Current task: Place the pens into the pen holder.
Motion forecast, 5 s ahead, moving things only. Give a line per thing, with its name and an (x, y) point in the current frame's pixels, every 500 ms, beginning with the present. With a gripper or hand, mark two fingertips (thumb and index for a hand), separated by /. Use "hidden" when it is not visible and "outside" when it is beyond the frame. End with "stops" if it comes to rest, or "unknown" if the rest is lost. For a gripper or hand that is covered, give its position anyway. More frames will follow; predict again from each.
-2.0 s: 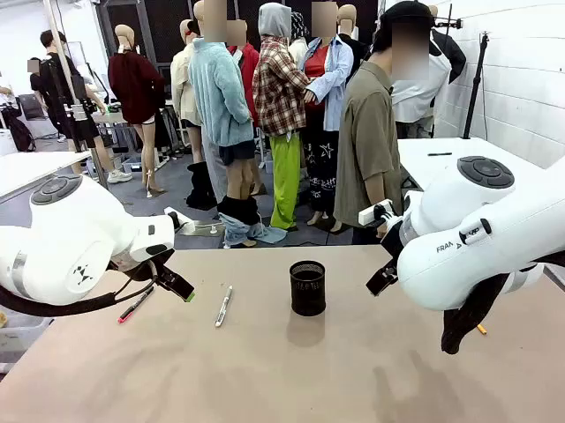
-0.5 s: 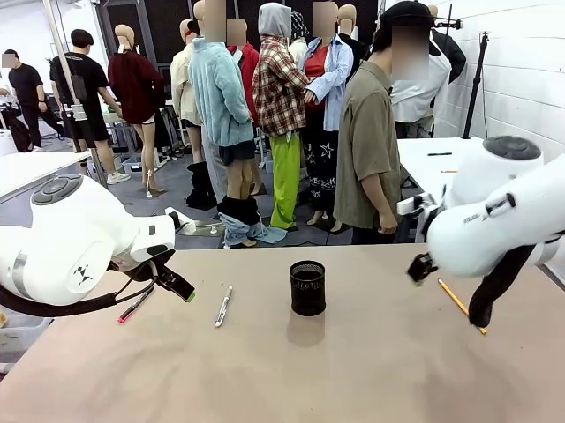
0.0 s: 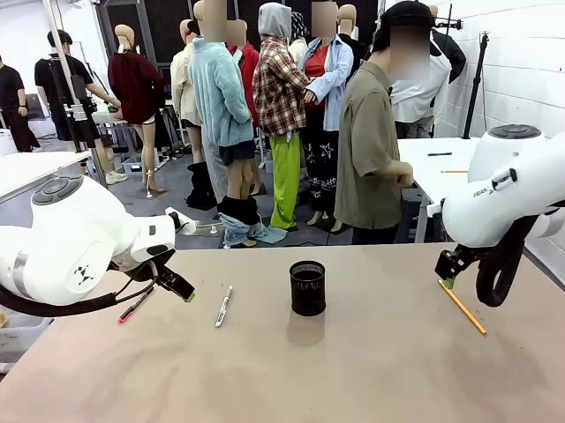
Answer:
orange pencil with eraser: (463, 307) (463, 307) (463, 307) (464, 307) (466, 307) (448, 288) (403, 250) (354, 245) (305, 240) (304, 225) (297, 228)
human hand on the left: (411, 177)/(408, 184) (470, 167)/(476, 173) outside outside (429, 152)/(433, 154) (419, 152)/(418, 159) outside outside outside outside outside
robot's right gripper: (481, 273)/(447, 286) (474, 287)/(442, 298) (472, 296)/(441, 306) (466, 299)/(450, 303) (458, 302)/(456, 303) (451, 290)/(449, 291) (393, 240)/(392, 241) (324, 214)/(324, 215) (299, 234)/(299, 235) (298, 219)/(298, 220) (293, 222)/(292, 223)

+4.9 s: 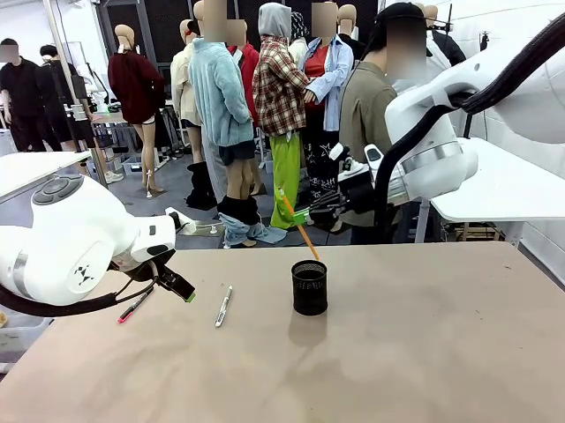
orange pencil with eraser: (299, 224) (290, 242) (298, 267) (299, 272) stops
dark pen with blue end: hidden (440, 154) (440, 154) hidden hidden hidden (404, 158) (373, 167) (351, 177) (363, 197) (355, 208)
short orange pencil: hidden hidden hidden hidden (420, 149) (418, 153) (414, 160) (379, 168) (353, 179) (364, 198) (355, 210)
human hand on the left: outside (441, 150)/(446, 150) (441, 153)/(447, 152) outside (422, 144)/(425, 148) (421, 154)/(426, 157) (382, 191)/(379, 198) (298, 219)/(294, 228) (294, 225)/(290, 231) (289, 234)/(283, 239) (279, 246)/(274, 251)
human hand on the right: outside outside outside outside (428, 145)/(426, 152) (423, 151)/(424, 157) (418, 156)/(418, 164) (383, 167)/(383, 175) (356, 180)/(348, 183) (359, 196)/(358, 204) (349, 206)/(349, 216)
robot's left gripper: (190, 297)/(164, 281) (190, 297)/(164, 281) (190, 297)/(164, 281) (190, 297)/(164, 280) (191, 297)/(164, 280) (191, 297)/(164, 280) (191, 297)/(164, 280) (191, 297)/(164, 280) (187, 298)/(161, 281) (158, 293)/(131, 280) (157, 301)/(130, 292)
robot's right gripper: (296, 218)/(295, 219) (285, 237)/(285, 238) (289, 241)/(287, 244) (326, 229)/(319, 239) (423, 230)/(409, 239) (510, 244)/(483, 256) (507, 235)/(473, 246) stops

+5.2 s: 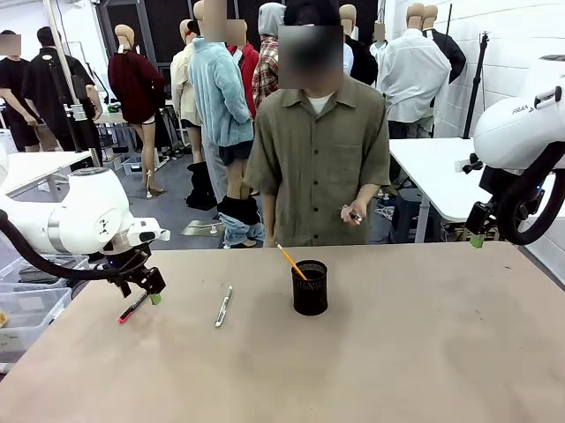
black pen with red cap: (136, 305) (136, 305) (138, 305) (146, 300) (168, 282) (200, 257) (202, 249) (149, 250) (192, 225) (260, 210) (282, 216)
dark pen with blue end: (351, 213) (340, 220) (340, 222) (346, 222) (350, 220) (342, 221) (314, 239) (308, 249) hidden (308, 287) (308, 287)
short orange pencil: (351, 215) (341, 222) (342, 224) (348, 225) (353, 223) (345, 221) (318, 236) (310, 249) hidden (312, 286) (312, 286)
human hand on the right: (345, 211)/(345, 220) (333, 218)/(335, 227) (332, 220)/(333, 230) (337, 219)/(339, 230) (344, 215)/(342, 226) (339, 207)/(332, 220) (306, 219)/(308, 231) (295, 231)/(298, 244) (290, 241)/(293, 256) (342, 212)/(341, 221) outside
robot's left gripper: (155, 302)/(128, 295) (151, 308)/(125, 301) (145, 309)/(132, 305) (142, 307)/(139, 306) (161, 286)/(158, 285) (205, 258)/(204, 256) (209, 253)/(209, 250) (136, 261)/(136, 258) (186, 236)/(185, 233) (260, 217)/(260, 214) (283, 221)/(282, 219)

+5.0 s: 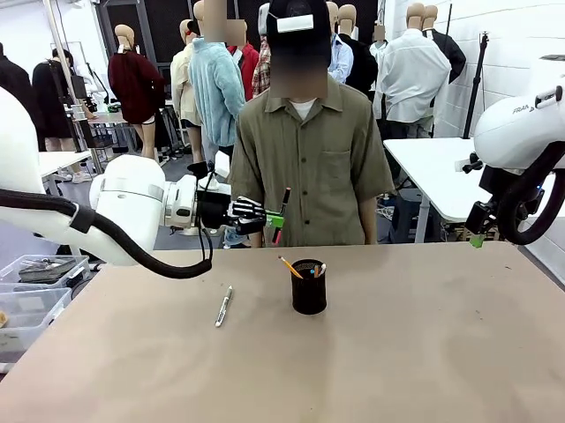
black pen with red cap: (282, 216) (306, 233) (308, 241) (309, 255) (310, 282) stops
robot's left gripper: (283, 221)/(282, 219) (306, 239)/(306, 236) (308, 245)/(308, 242) (309, 255)/(309, 253) (305, 255)/(306, 246) (281, 239)/(280, 227) (232, 239)/(225, 228) (219, 268)/(207, 260) (230, 273)/(217, 268) (236, 293)/(221, 287) (233, 303)/(217, 297)

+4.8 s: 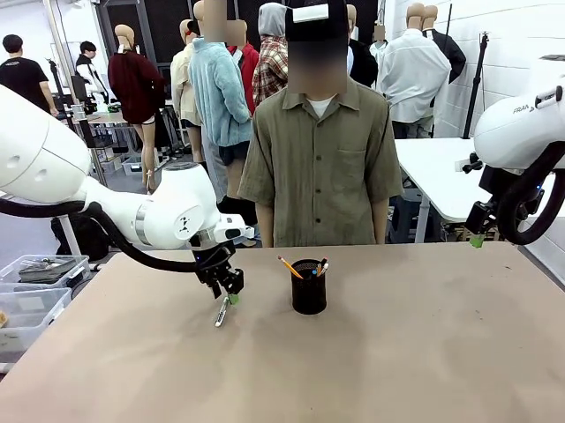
white pen: (224, 307) (224, 307) (224, 303) (230, 290) (257, 249) (283, 209) (293, 221) (304, 233) (310, 243) (311, 261) (312, 280)
robot's left gripper: (234, 301)/(219, 295) (232, 305)/(216, 299) (225, 303)/(219, 301) (231, 293)/(228, 292) (254, 250)/(251, 249) (288, 206)/(286, 205) (293, 228)/(293, 226) (306, 230)/(306, 227) (315, 243)/(315, 241) (313, 249)/(314, 247) (312, 254)/(313, 246)

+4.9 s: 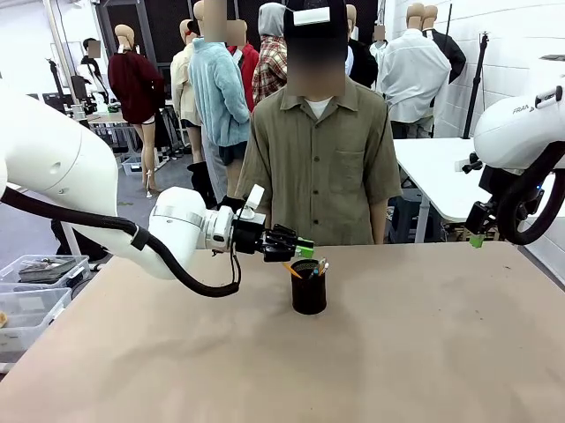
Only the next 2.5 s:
robot's left gripper: (313, 254)/(313, 248) (305, 247)/(306, 233) (260, 228)/(258, 214) (198, 269)/(188, 257) (164, 295)/(147, 283) (165, 288)/(138, 274)

